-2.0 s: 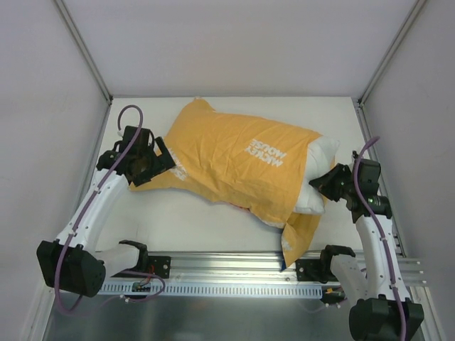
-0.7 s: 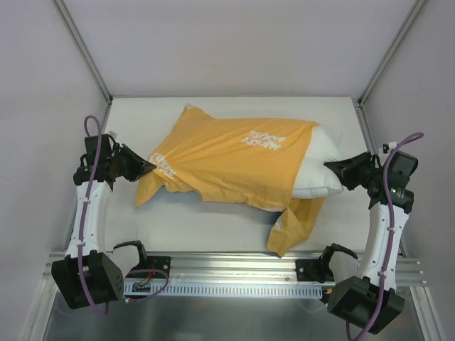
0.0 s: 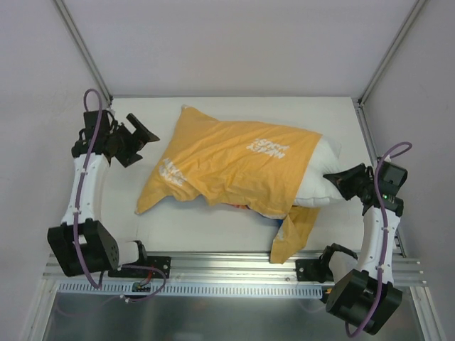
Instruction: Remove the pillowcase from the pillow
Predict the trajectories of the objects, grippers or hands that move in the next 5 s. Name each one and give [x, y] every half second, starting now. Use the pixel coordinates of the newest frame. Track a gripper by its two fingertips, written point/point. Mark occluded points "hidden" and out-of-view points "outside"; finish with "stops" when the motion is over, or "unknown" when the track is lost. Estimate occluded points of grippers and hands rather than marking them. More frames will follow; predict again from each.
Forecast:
yellow pillowcase: [235, 169] [235, 175] [236, 184] [232, 184] [232, 186] [226, 198] [218, 209] [211, 207] [211, 205] [213, 205] [234, 181]
white pillow: [258, 167] [259, 170] [257, 177] [256, 179] [254, 181] [246, 194] [242, 205] [239, 202] [237, 200] [237, 201] [270, 178]
robot's left gripper: [142, 156]/[159, 138] [185, 166]/[186, 166] [172, 191]/[192, 181] [147, 150]/[165, 133] [170, 146]/[171, 145] [156, 161]/[156, 161] [130, 169]/[130, 169] [113, 171]/[114, 170] [125, 164]/[126, 164] [126, 163]/[126, 162] [123, 157]/[123, 156]
robot's right gripper: [325, 177]/[325, 177] [325, 177]/[326, 177] [326, 170]/[326, 171] [323, 178]/[323, 178] [320, 181]/[320, 182] [315, 197]/[315, 198] [319, 207]/[319, 207] [309, 199]/[318, 207] [314, 148]/[333, 162] [285, 159]/[285, 159] [352, 146]/[353, 146]

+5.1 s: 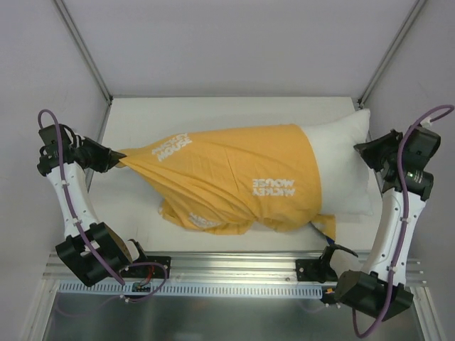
yellow pillowcase: [237, 177] [221, 182] [222, 176] [231, 174] [232, 175] [232, 173] [231, 174] [230, 170] [224, 171] [212, 186] [204, 199]
white pillow: [274, 174] [265, 184] [269, 184] [273, 181] [273, 183] [273, 183] [273, 183] [272, 182] [271, 180] [277, 188] [282, 195]
robot's left gripper: [123, 155]/[123, 155] [107, 141]/[108, 140] [116, 139]/[127, 124] [159, 177]/[181, 169] [182, 212]/[202, 207] [176, 194]/[200, 189] [172, 201]/[193, 197] [182, 187]/[183, 187] [163, 160]/[163, 160] [115, 158]/[115, 157] [127, 161]/[146, 145]
robot's right gripper: [357, 147]/[358, 147] [354, 161]/[354, 161] [352, 163]/[358, 172] [329, 166]/[349, 182] [312, 190]/[327, 201] [316, 190]/[325, 196] [311, 188]/[328, 200] [308, 190]/[323, 200] [330, 167]/[330, 167] [352, 173]/[352, 173] [321, 162]/[345, 174]

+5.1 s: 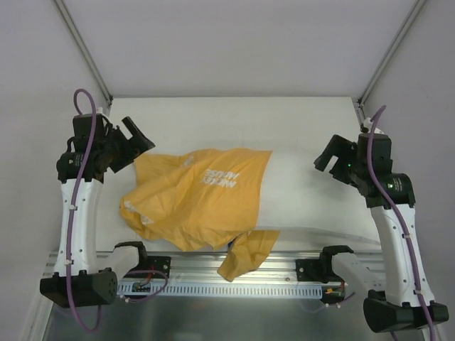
yellow pillowcase: [204, 200] [206, 202] [210, 202] [239, 194] [228, 192] [227, 192] [221, 191] [208, 188] [229, 189] stops
white pillow: [282, 196] [284, 198] [290, 197] [333, 190] [304, 198] [304, 198] [302, 197] [308, 196] [342, 196] [331, 198] [329, 199]
robot's left gripper: [132, 159]/[153, 144] [170, 177]/[192, 168] [187, 175]/[187, 175] [158, 137]/[158, 137] [196, 168]/[218, 165] [213, 181]/[229, 182] [198, 159]/[199, 159] [149, 143]/[150, 143] [135, 130]/[135, 129] [175, 188]/[198, 181] [193, 222]/[218, 212]
robot's right gripper: [317, 161]/[342, 173] [284, 179]/[309, 182] [294, 177]/[294, 177] [335, 163]/[335, 163] [326, 174]/[326, 174] [326, 174]/[326, 174] [326, 175]/[326, 175] [318, 174]/[319, 174] [349, 159]/[349, 159] [345, 167]/[345, 167] [343, 168]/[343, 168]

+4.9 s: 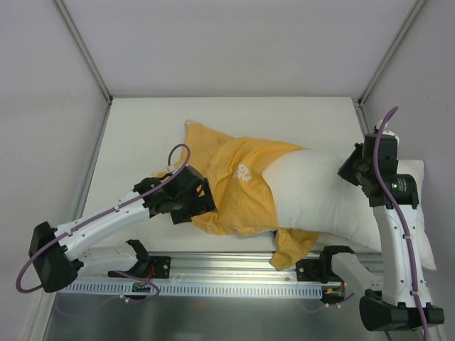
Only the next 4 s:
yellow pillowcase: [230, 186] [229, 186] [228, 186] [233, 177] [197, 172] [149, 167] [145, 167] [147, 170] [151, 173]
white pillow: [329, 199] [329, 199] [328, 199] [321, 201] [315, 203] [334, 204] [327, 177] [319, 167] [318, 167]
robot's left gripper: [191, 218]/[216, 209] [192, 230]/[211, 211] [206, 228]/[220, 213] [193, 189]/[194, 188] [140, 148]/[141, 147] [99, 118]/[99, 117] [109, 118]/[111, 115] [125, 130]/[146, 113] [153, 159]/[180, 155]
robot's right gripper: [343, 169]/[343, 169] [342, 169]/[342, 169] [341, 171]/[341, 171] [341, 173]/[341, 173] [339, 184]/[339, 184] [357, 181]/[357, 181] [351, 152]/[351, 152] [333, 137]/[355, 153] [319, 167]/[347, 174]

